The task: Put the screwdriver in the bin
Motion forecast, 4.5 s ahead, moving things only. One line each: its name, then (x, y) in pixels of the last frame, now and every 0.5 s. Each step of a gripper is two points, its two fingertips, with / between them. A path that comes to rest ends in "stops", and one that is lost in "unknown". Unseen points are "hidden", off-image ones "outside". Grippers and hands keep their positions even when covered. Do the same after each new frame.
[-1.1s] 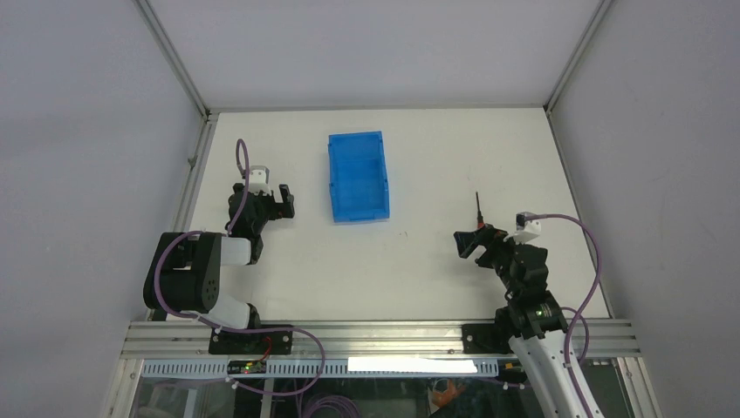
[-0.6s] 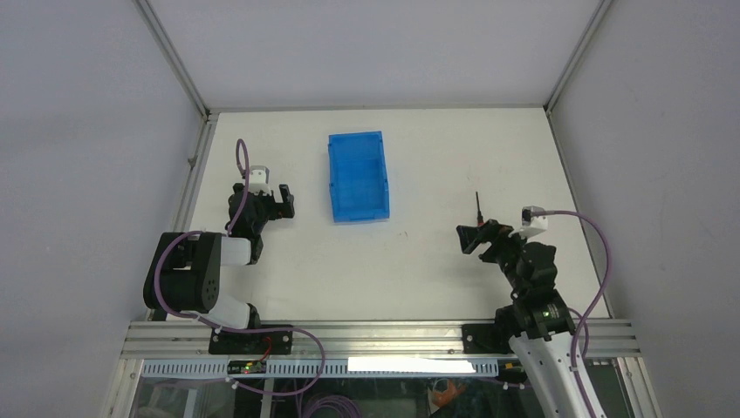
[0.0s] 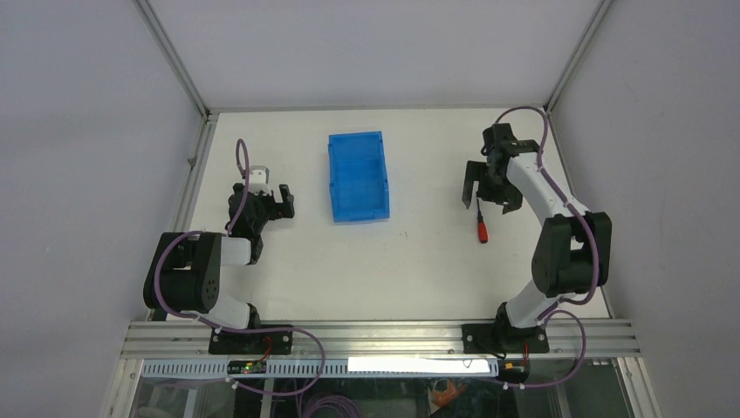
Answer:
red-handled screwdriver: (480, 219) (481, 212) (483, 174) (455, 153) (359, 159) (359, 180) (358, 187) stops
robot's right gripper: (470, 205)/(503, 210) (479, 228)/(482, 228) (488, 173)/(491, 173) (435, 156)/(439, 157) (356, 169)/(359, 169) (358, 194)/(363, 194) (351, 181)/(361, 180) (371, 162)/(406, 155) (453, 203)/(485, 211) unknown

